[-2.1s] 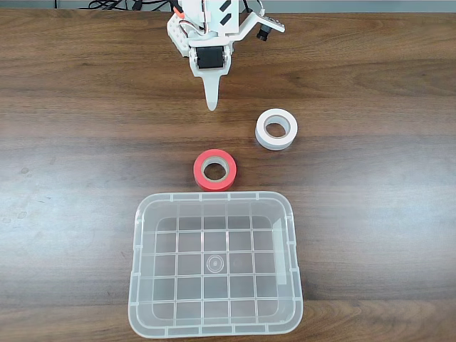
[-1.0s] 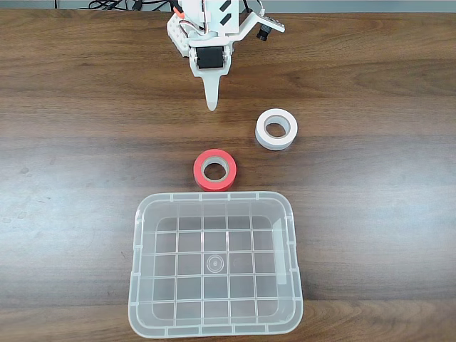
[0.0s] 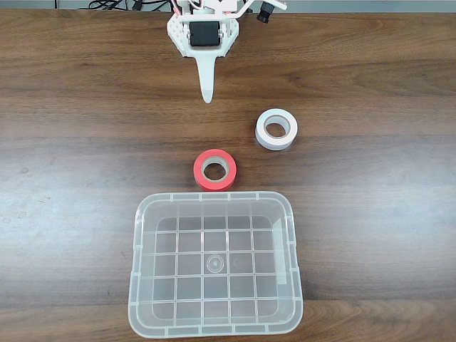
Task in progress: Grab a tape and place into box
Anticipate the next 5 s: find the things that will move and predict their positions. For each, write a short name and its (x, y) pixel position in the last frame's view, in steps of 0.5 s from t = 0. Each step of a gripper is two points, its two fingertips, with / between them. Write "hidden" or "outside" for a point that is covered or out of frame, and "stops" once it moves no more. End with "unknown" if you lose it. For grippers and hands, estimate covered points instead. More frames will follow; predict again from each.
red tape roll: (214, 170) (214, 170) (214, 170) (214, 170) (214, 171) (212, 168) (211, 148) (214, 145) (212, 176) (206, 218) (199, 259)
clear plastic box: (215, 264) (215, 264) (215, 264) (215, 264) (215, 264) (215, 264) (215, 264) (215, 264) (215, 262) (214, 259) (213, 255)
gripper: (207, 104)/(207, 104) (208, 107)/(208, 107) (208, 139)/(208, 139) (208, 146)/(211, 164) (207, 151)/(213, 173) (208, 156)/(209, 161) (207, 137)/(208, 141) (208, 126)/(209, 130) (212, 215)/(213, 220) (212, 233)/(213, 238) (212, 238)/(215, 254)

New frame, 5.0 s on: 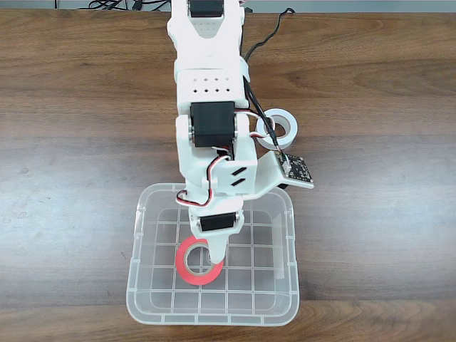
gripper: (212, 238)/(215, 254) (212, 190)/(214, 202) (207, 56)/(207, 56) (205, 67)/(205, 67) (206, 112)/(206, 112) stops

